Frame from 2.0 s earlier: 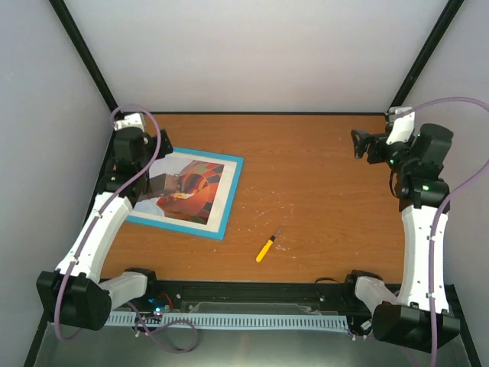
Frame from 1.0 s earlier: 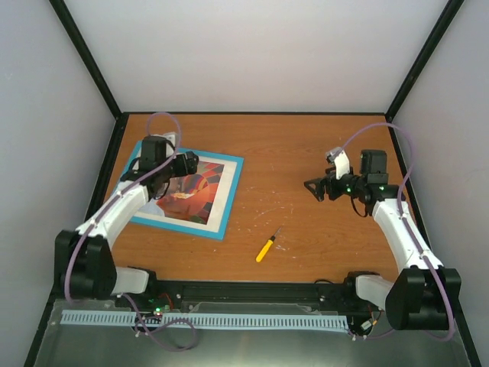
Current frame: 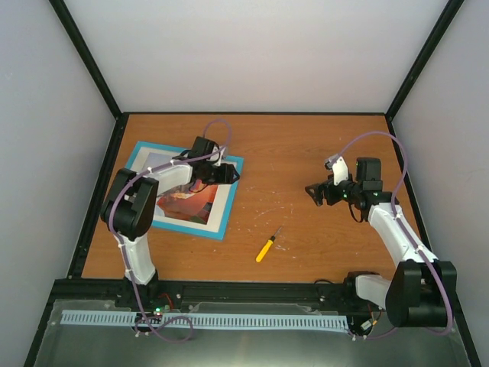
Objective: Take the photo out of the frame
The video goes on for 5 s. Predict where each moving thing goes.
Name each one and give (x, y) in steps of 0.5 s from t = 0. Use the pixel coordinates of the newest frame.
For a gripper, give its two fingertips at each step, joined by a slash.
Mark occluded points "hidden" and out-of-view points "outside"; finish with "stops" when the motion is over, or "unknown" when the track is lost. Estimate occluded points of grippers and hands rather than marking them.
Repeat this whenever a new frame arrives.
blue picture frame: (176, 188) (179, 188) (193, 188) (205, 189) (209, 190) (209, 190) (209, 190) (218, 185) (226, 187) stops
robot's left gripper: (225, 178)/(239, 178) (236, 177)/(249, 178) (251, 178)/(261, 181) (267, 185)/(278, 192) (220, 170)/(242, 171) (201, 226)/(224, 218) (196, 233)/(216, 221) (192, 218)/(211, 204) (185, 205)/(205, 193) (179, 200)/(199, 189) (183, 198)/(197, 192)
robot's right gripper: (306, 189)/(328, 178) (309, 187)/(331, 177) (310, 186)/(333, 176) (309, 186)/(332, 176) (303, 168)/(324, 157) (271, 166)/(286, 154) (259, 167)/(272, 157) (272, 186)/(281, 178) (277, 216)/(286, 208) (274, 226)/(281, 215) (271, 226)/(274, 214)

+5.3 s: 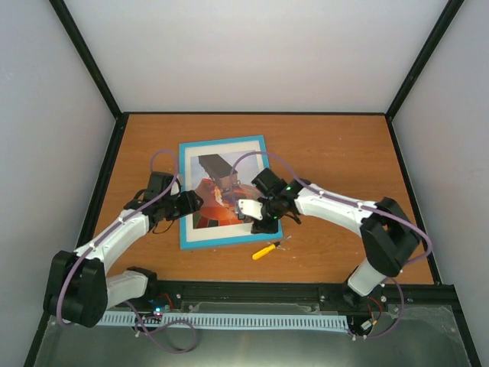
blue picture frame: (227, 192) (227, 192) (227, 192) (234, 185) (243, 176) (255, 172) (257, 172) (256, 173) (256, 171) (258, 159) (265, 141)
robot's left gripper: (188, 207)/(202, 201) (190, 211)/(204, 205) (190, 210)/(203, 204) (198, 208)/(210, 205) (217, 197)/(230, 202) (242, 209)/(251, 225) (252, 201)/(257, 217) (259, 203)/(259, 211) (260, 200)/(261, 207) (264, 172)/(267, 180) (266, 137)/(271, 144)
robot's right gripper: (253, 232)/(253, 221) (249, 237)/(249, 227) (251, 245)/(249, 236) (253, 238)/(253, 235) (265, 214)/(265, 211) (276, 209)/(277, 205) (275, 210)/(275, 207) (274, 212)/(274, 209) (274, 204)/(280, 180) (307, 163)/(325, 144) (337, 142)/(363, 131)

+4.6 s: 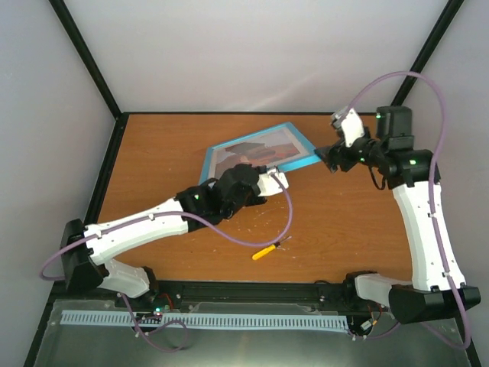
blue picture frame: (259, 156) (267, 135) (277, 123) (247, 145) (253, 175) (263, 180) (264, 186) (264, 191) stops
robot's left gripper: (263, 166)/(267, 173) (270, 130)/(275, 137) (272, 99)/(278, 103) (213, 108)/(217, 106) (206, 149)/(209, 146) (212, 161)/(214, 158) (217, 163)/(219, 160) (203, 182)/(209, 175) (186, 143)/(207, 136) (209, 157)/(236, 167) (248, 206)/(260, 216)
robot's right gripper: (317, 152)/(338, 135) (335, 146)/(360, 136) (330, 161)/(353, 152) (323, 172)/(343, 164) (315, 187)/(331, 179) (306, 200)/(315, 190) (298, 209)/(306, 199) (297, 211)/(305, 201) (296, 204)/(305, 193) (296, 197)/(307, 184) (300, 198)/(314, 186)

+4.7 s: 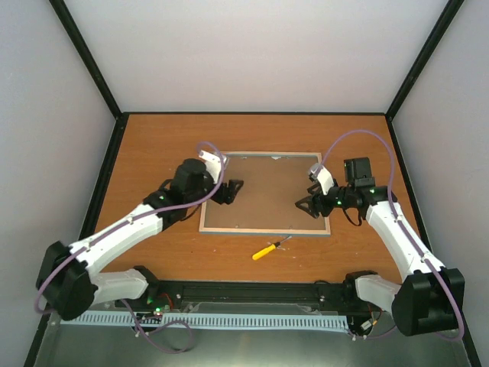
yellow screwdriver: (270, 248) (270, 248) (270, 248) (271, 250) (270, 249) (268, 223) (265, 170) (259, 153) (259, 154) (268, 163) (271, 204)
robot's left gripper: (224, 173)/(243, 183) (262, 226)/(271, 235) (271, 238)/(278, 247) (271, 247)/(276, 256) (271, 243)/(274, 249) (276, 235)/(279, 239) (260, 158)/(264, 159) (256, 145)/(259, 143) (255, 146)/(258, 144) (234, 155)/(251, 158) (256, 202)/(261, 219)
robot's right gripper: (296, 204)/(308, 191) (303, 193)/(318, 182) (303, 193)/(318, 182) (303, 194)/(318, 183) (302, 194)/(318, 183) (304, 189)/(319, 179) (303, 157)/(315, 148) (258, 179)/(265, 167) (259, 171)/(262, 168) (277, 179)/(279, 177) (280, 220)/(281, 218)

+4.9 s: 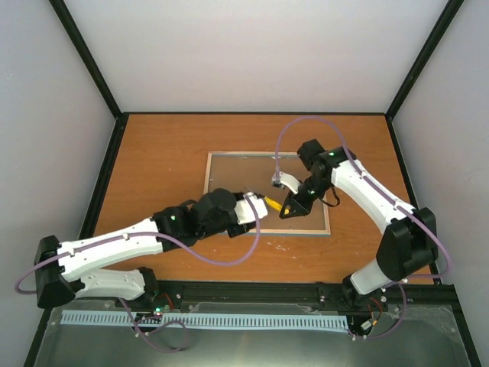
yellow screwdriver: (271, 203) (267, 211) (262, 219) (265, 220) (269, 218) (268, 211) (270, 205) (272, 203) (276, 200) (277, 182) (277, 163)
robot's left gripper: (253, 197)/(259, 214) (258, 210)/(258, 224) (258, 211)/(257, 219) (257, 212)/(256, 217) (260, 214)/(262, 219) (260, 211)/(262, 216) (262, 207)/(265, 212) (264, 204)/(267, 209) (236, 186)/(254, 200) (192, 194)/(208, 191) (205, 196)/(213, 195)
robot's right gripper: (281, 216)/(282, 214) (277, 228)/(278, 226) (276, 231)/(276, 230) (275, 231)/(276, 229) (272, 208)/(277, 197) (268, 206)/(274, 197) (267, 207)/(271, 201) (267, 207)/(269, 204) (272, 200)/(273, 199) (280, 199)/(281, 197) (277, 164)/(278, 162)

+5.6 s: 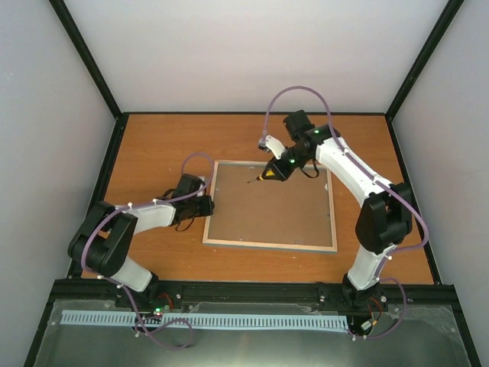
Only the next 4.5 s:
yellow screwdriver: (264, 176) (247, 182) (230, 187) (228, 187) (226, 185) (236, 180) (257, 192) (265, 209) (271, 224) (273, 229)
robot's left gripper: (210, 206)/(214, 205) (208, 209)/(212, 208) (208, 209)/(212, 208) (208, 209)/(212, 208) (208, 209)/(212, 208) (208, 209)/(212, 208) (209, 193)/(219, 192) (209, 219)/(232, 220) (196, 223)/(221, 220) (203, 227)/(219, 225)
robot's right gripper: (263, 177)/(265, 175) (234, 189)/(235, 188) (229, 188)/(230, 187) (226, 189)/(227, 187) (226, 186)/(227, 185) (238, 178)/(240, 176) (257, 191)/(258, 189) (270, 217)/(271, 215) (273, 224)/(273, 222) (274, 228)/(274, 225)

